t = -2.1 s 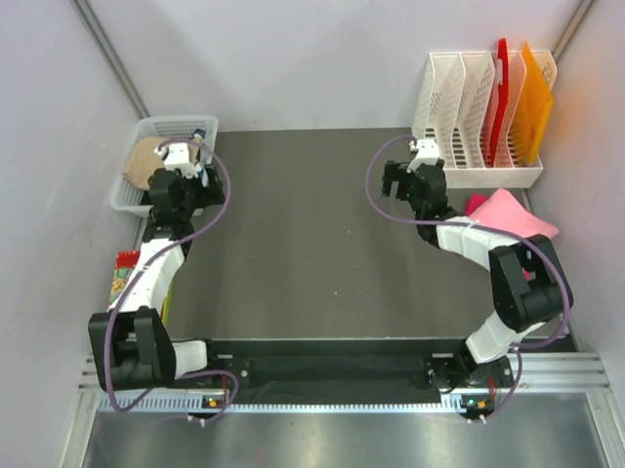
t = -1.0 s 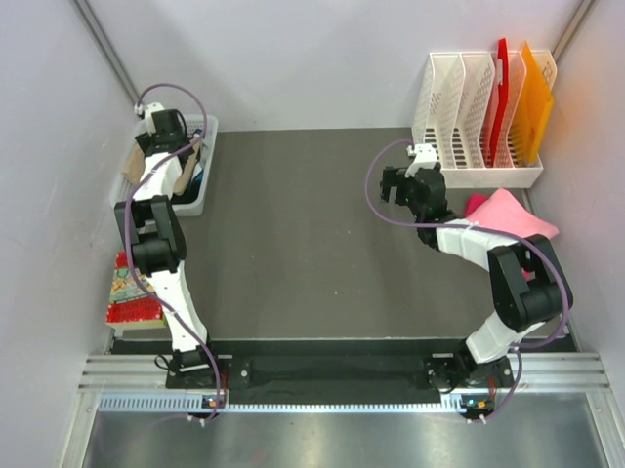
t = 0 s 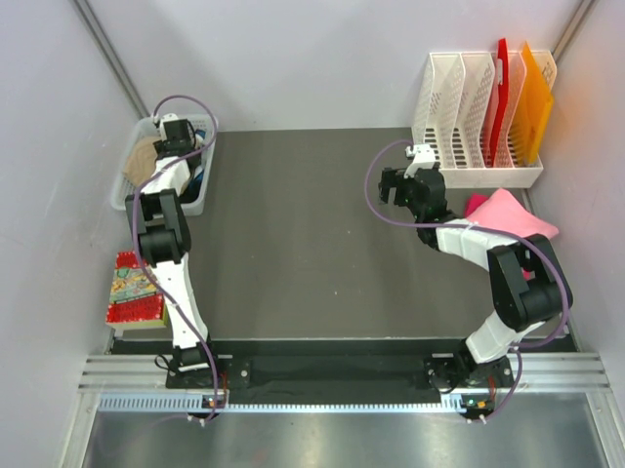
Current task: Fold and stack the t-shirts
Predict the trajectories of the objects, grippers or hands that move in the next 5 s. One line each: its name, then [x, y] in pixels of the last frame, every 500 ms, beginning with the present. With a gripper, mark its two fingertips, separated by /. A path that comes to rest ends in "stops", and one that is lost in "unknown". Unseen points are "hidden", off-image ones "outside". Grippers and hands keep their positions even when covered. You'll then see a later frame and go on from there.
beige t-shirt: [161, 163] [161, 163] [165, 167] [184, 164] [254, 192] [310, 260] [309, 252] [294, 240] stops
white laundry basket: [165, 165] [165, 166] [164, 175] stops
robot's left gripper: [174, 169]/[189, 163] [183, 166]/[183, 166] [157, 135]/[157, 135] [152, 124]/[152, 124] [255, 158]/[255, 158] [299, 228]/[299, 228] [291, 204]/[291, 204] [250, 198]/[250, 198] stops
robot's right gripper: [380, 184]/[410, 181] [379, 184]/[408, 181] [370, 188]/[398, 182] [368, 188]/[396, 182] [377, 182]/[406, 178] [390, 178]/[420, 178] [383, 183]/[412, 181] [359, 207]/[386, 201] [339, 229]/[361, 221] [332, 249]/[350, 241] [329, 252]/[338, 248]

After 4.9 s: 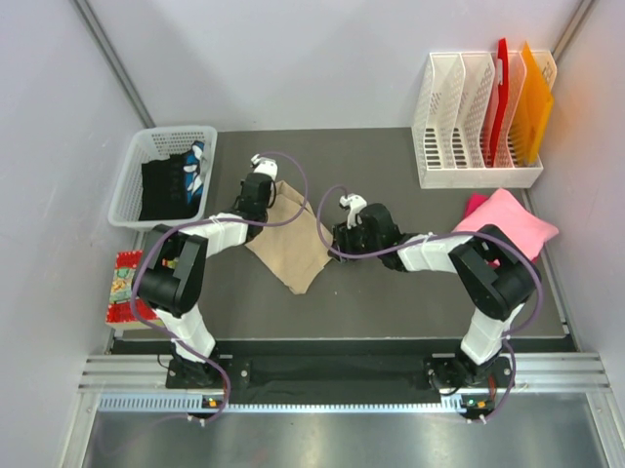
beige t-shirt: [293, 239] [292, 238] [303, 229] [330, 217] [382, 225] [384, 230] [385, 230] [360, 214] [317, 194] [329, 213] [330, 201]
robot's left gripper: [250, 201]/[250, 201] [250, 201]/[250, 201] [244, 201]/[262, 206] [239, 204]/[260, 210] [276, 235]/[292, 245] [296, 234]/[313, 246] [313, 234]/[320, 238] [281, 194]/[281, 194] [232, 172]/[232, 172] [243, 219]/[244, 219] [245, 180]/[245, 180]
robot's right gripper: [328, 253]/[339, 247] [332, 250]/[332, 250] [329, 215]/[330, 214] [398, 182]/[398, 182] [430, 177]/[430, 177] [428, 179]/[429, 179] [427, 179]/[427, 179] [426, 178]/[426, 178] [428, 178]/[428, 178] [432, 178]/[432, 178] [417, 164]/[418, 164]

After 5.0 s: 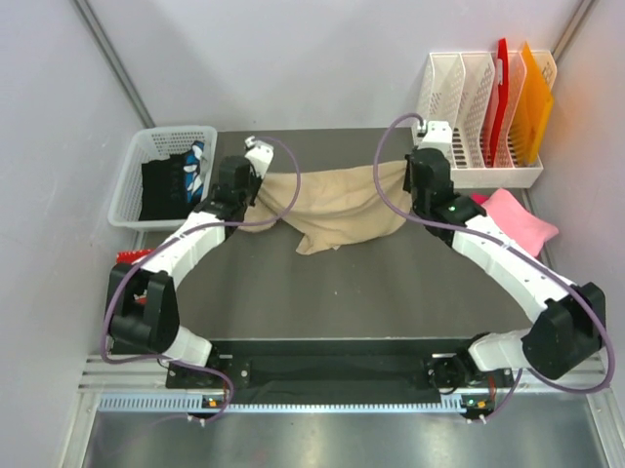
beige t-shirt: [330, 203] [324, 215] [320, 267] [318, 267] [318, 267] [318, 267] [318, 267] [318, 267] [318, 267] [326, 259] [348, 237]
robot's left gripper: [245, 184]/[246, 185] [235, 232]/[236, 232] [231, 241]/[245, 254] [229, 240]/[238, 246] [214, 230]/[224, 234] [209, 225]/[220, 229] [207, 230]/[218, 234] [206, 230]/[217, 234] [206, 230]/[217, 234] [207, 231]/[219, 236] [224, 242]/[235, 248]
robot's right gripper: [417, 167]/[417, 167] [409, 217]/[412, 217] [385, 250]/[404, 249] [358, 217]/[376, 216] [358, 214]/[373, 214] [357, 218]/[363, 218] [361, 217]/[374, 218] [365, 222]/[379, 224] [358, 223]/[362, 224] [380, 214]/[380, 214] [405, 197]/[405, 197]

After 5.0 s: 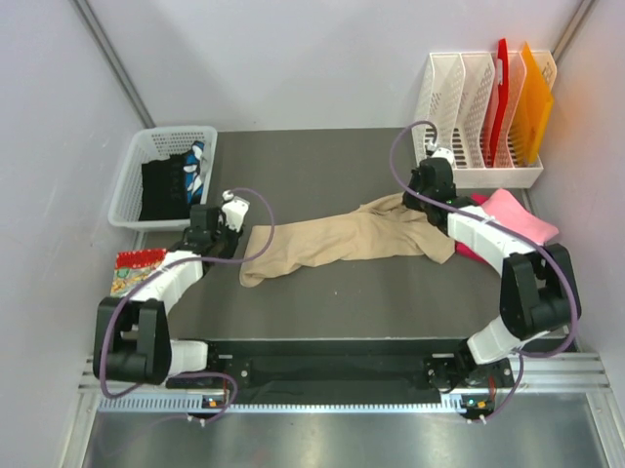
beige t-shirt: [348, 237] [349, 236] [349, 235] [349, 235] [349, 235] [349, 235] [349, 235] [349, 235] [340, 224] [335, 231] [332, 247]
robot's left gripper: [222, 242]/[234, 247] [244, 237]/[257, 244] [243, 220]/[251, 223] [259, 213]/[266, 216] [271, 208]/[277, 211] [264, 200]/[272, 203] [271, 211]/[279, 214] [277, 216]/[277, 216] [261, 199]/[261, 199] [214, 179]/[214, 179] [225, 259]/[225, 259]
robot's right gripper: [406, 195]/[406, 195] [402, 204]/[402, 204] [400, 204]/[400, 204] [397, 207]/[397, 207] [396, 207]/[396, 207] [396, 208]/[396, 208] [395, 208]/[395, 208] [395, 208]/[395, 208] [399, 201]/[399, 201] [428, 189]/[428, 189] [417, 202]/[417, 202]

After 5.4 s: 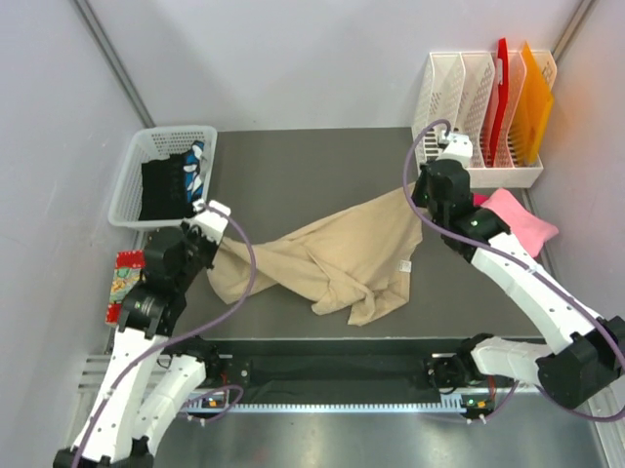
beige t-shirt: [330, 258] [330, 240] [327, 242] [327, 262] stops
robot's left gripper: [214, 232]/[214, 232] [221, 183]/[221, 183] [217, 206]/[217, 206] [225, 253]/[236, 265] [230, 250]/[237, 255] [226, 243]/[236, 248] [227, 236]/[237, 241] [221, 240]/[233, 246] [227, 246]/[231, 248] [227, 248]/[230, 250] [214, 244]/[225, 250]
robot's right gripper: [418, 182]/[418, 182] [422, 184]/[422, 184] [422, 192]/[422, 192] [423, 191]/[423, 191] [422, 195]/[422, 195] stops

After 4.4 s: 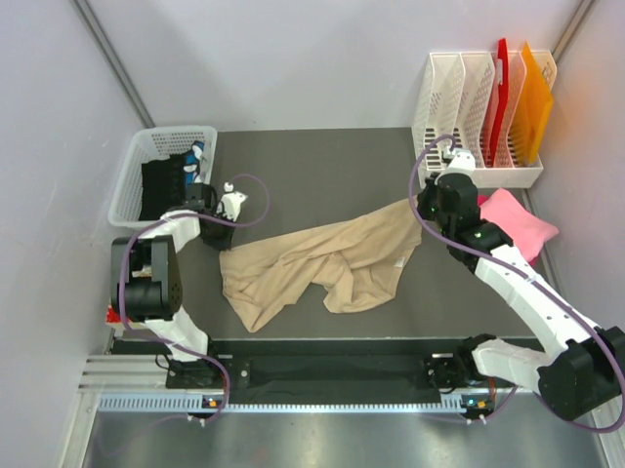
beige t-shirt: [327, 265] [327, 266] [327, 266] [327, 266] [326, 265] [327, 264] [338, 263] [310, 275] [334, 239] [329, 236] [314, 246]
robot's left gripper: [230, 247]/[230, 247] [213, 240]/[224, 247] [219, 256]/[229, 262] [220, 246]/[231, 250] [228, 247]/[228, 247] [217, 218]/[217, 218] [195, 220]/[195, 220] [162, 231]/[162, 231] [154, 178]/[154, 178] [116, 184]/[116, 184] [146, 183]/[146, 183]
robot's right gripper: [420, 195]/[420, 195] [421, 196]/[421, 196] [421, 196]/[421, 196] [421, 196]/[421, 196] [420, 196]/[420, 196] [418, 197]/[418, 197] [445, 204]/[445, 204] [416, 213]/[416, 213] [515, 145]/[515, 145] [499, 156]/[499, 156] [499, 161]/[499, 161]

